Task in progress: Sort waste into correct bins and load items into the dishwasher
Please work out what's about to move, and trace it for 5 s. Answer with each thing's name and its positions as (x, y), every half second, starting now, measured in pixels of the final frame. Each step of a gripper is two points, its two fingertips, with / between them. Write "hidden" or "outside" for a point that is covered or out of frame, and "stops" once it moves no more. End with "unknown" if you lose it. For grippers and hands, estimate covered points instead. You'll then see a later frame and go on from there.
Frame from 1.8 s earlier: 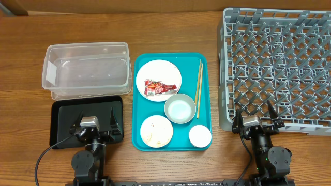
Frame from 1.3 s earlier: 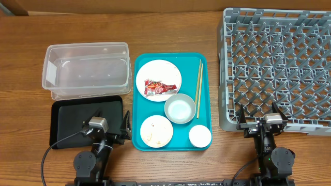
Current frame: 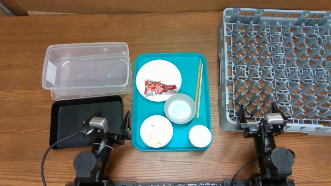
white cup: (200, 136) (200, 136) (200, 136) (200, 136) (200, 136) (200, 136) (200, 136) (200, 136) (201, 136) (196, 123) (188, 103)
robot's left gripper: (103, 109)/(129, 112) (103, 109)/(129, 112) (103, 109)/(129, 112) (103, 109)/(128, 112) (114, 108)/(136, 115) (111, 105)/(134, 111) (122, 100)/(143, 98) (161, 120)/(184, 125) (186, 126)/(199, 130) (194, 130)/(194, 130) (175, 95)/(175, 95)
robot's right gripper: (242, 105)/(272, 103) (242, 105)/(272, 103) (242, 105)/(272, 103) (242, 105)/(271, 103) (221, 116)/(244, 104) (227, 117)/(252, 103) (223, 98)/(245, 92) (219, 96)/(240, 93) (219, 97)/(240, 94) (219, 98)/(240, 96) (212, 107)/(226, 97)

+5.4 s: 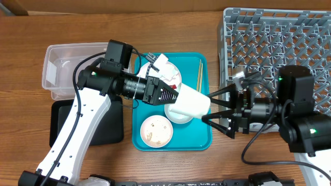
white cup: (190, 102) (190, 103) (191, 103) (213, 98) (229, 105) (241, 111) (238, 110) stops
pinkish-white bowl: (156, 131) (156, 131) (156, 131) (156, 131) (156, 131) (156, 131) (156, 131) (156, 131) (153, 132) (147, 132) (123, 122)
leftover rice: (157, 132) (157, 132) (157, 132) (157, 132) (157, 132) (157, 132) (157, 132) hidden hidden hidden (107, 120)
robot's left gripper: (182, 98)/(182, 98) (185, 100)/(185, 100) (185, 100)/(185, 100) (175, 100)/(187, 101) (164, 100)/(182, 101) (162, 103)/(180, 103) (154, 122)/(173, 125) (167, 139)/(169, 139) (164, 138)/(169, 139) (159, 140)/(159, 140) (131, 111)/(131, 111)
robot's right gripper: (202, 120)/(206, 98) (186, 118)/(191, 104) (186, 115)/(191, 101) (209, 106)/(220, 98) (241, 107)/(258, 112) (235, 104)/(259, 113) (235, 84)/(259, 93) (231, 87)/(255, 95) stops

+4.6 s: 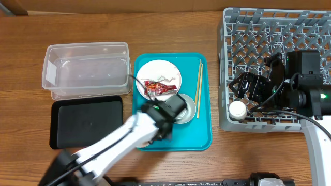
pinkish-white bowl: (145, 132) (115, 118) (114, 114) (108, 110) (108, 107) (115, 106) (133, 109) (137, 113) (142, 118) (148, 124) (154, 130)
leftover rice: hidden (107, 120) (102, 127) (104, 126) stops
robot's left gripper: (156, 134)/(156, 134) (123, 107)/(123, 107) (115, 104)/(115, 104) (106, 102)/(106, 101) (107, 101)/(107, 101) (116, 101)/(116, 101) (138, 104)/(138, 104) (145, 97)/(145, 97) (141, 108)/(141, 108) (165, 132)/(165, 132) (154, 103)/(179, 105)

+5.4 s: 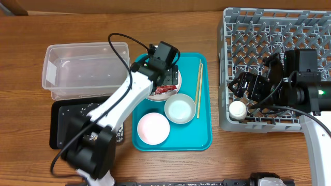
crumpled white napkin: hidden (170, 73) (169, 70) hidden (104, 70) stops
red wrapper: (159, 88) (160, 89) (160, 89) (160, 89) (158, 88) (155, 85) (147, 83) (121, 81) (95, 80) (93, 78) (92, 77)
robot's left gripper: (147, 75)/(172, 75) (161, 77)/(165, 77) (147, 63)/(147, 63) (108, 69)/(126, 63) (151, 73)/(170, 75) (158, 88)/(161, 87) (143, 68)/(143, 68) (96, 66)/(118, 59) (95, 78)/(116, 74) (62, 107)/(100, 98) (60, 109)/(98, 100)

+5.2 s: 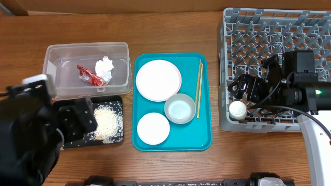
pale grey bowl: (180, 108) (180, 108) (180, 108) (180, 108) (180, 108) (180, 108) (180, 108) (181, 109) (184, 109) (221, 98) (268, 83)
robot's left gripper: (49, 109)/(89, 98) (75, 88)/(107, 83) (98, 105)/(123, 105) (103, 110)/(127, 110) stops
robot's right gripper: (230, 90)/(253, 98) (229, 90)/(253, 99) (229, 90)/(253, 99) (229, 90)/(253, 99) (229, 90)/(253, 99) (229, 76)/(251, 86) (190, 114)/(208, 113) (193, 117)/(202, 116) (200, 116)/(200, 116) (257, 71)/(257, 71) (315, 72)/(315, 72)

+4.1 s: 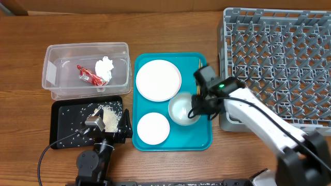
pale grey bowl: (184, 109) (231, 95) (277, 80) (324, 66) (305, 63) (307, 62) (305, 65) (290, 71) (281, 77) (278, 80) (278, 80)
robot's right gripper: (200, 109)/(201, 109) (272, 68)/(272, 68) (320, 75)/(320, 75) (324, 83)/(324, 83) (309, 75)/(309, 75) (317, 69)/(318, 69) (312, 70)/(312, 70) (291, 71)/(297, 71) (245, 75)/(259, 74) (192, 99)/(208, 98) (170, 133)/(183, 123)

